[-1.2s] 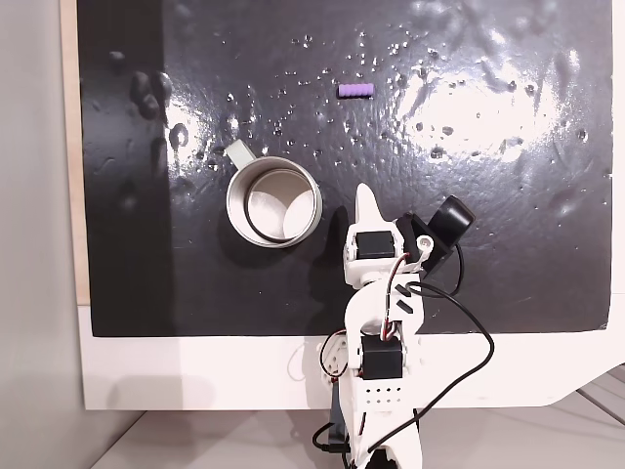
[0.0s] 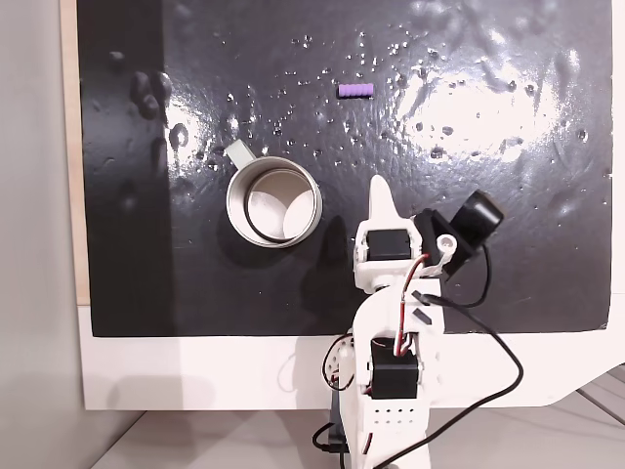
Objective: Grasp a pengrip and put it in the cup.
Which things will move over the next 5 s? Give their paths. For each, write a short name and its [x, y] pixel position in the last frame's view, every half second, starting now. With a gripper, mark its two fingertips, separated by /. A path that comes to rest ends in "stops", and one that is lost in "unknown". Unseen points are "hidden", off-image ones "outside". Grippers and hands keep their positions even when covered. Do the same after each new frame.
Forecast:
gripper: [381, 179]/[381, 179] [373, 132]/[375, 104] [368, 107]/[375, 58] [374, 96]/[381, 53] [364, 96]/[368, 57] [353, 94]/[356, 56] [355, 100]/[355, 97] [371, 85]/[371, 83] [384, 61]/[385, 58] [323, 104]/[322, 102] [270, 172]/[269, 170]

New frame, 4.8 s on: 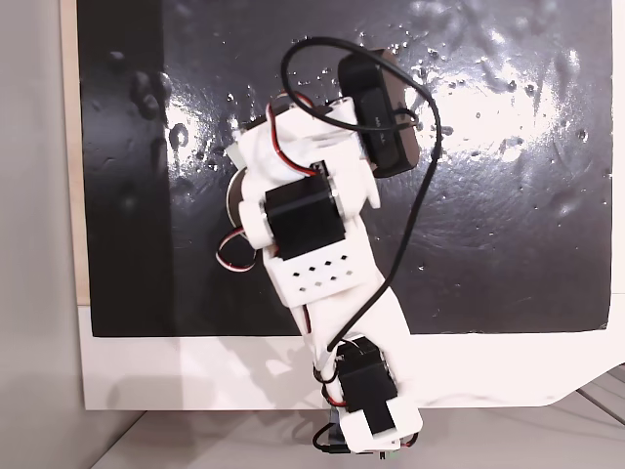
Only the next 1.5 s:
gripper: [289, 139]/[288, 137] [278, 206]/[277, 204] [282, 210]/[249, 164] [282, 211]/[248, 163]

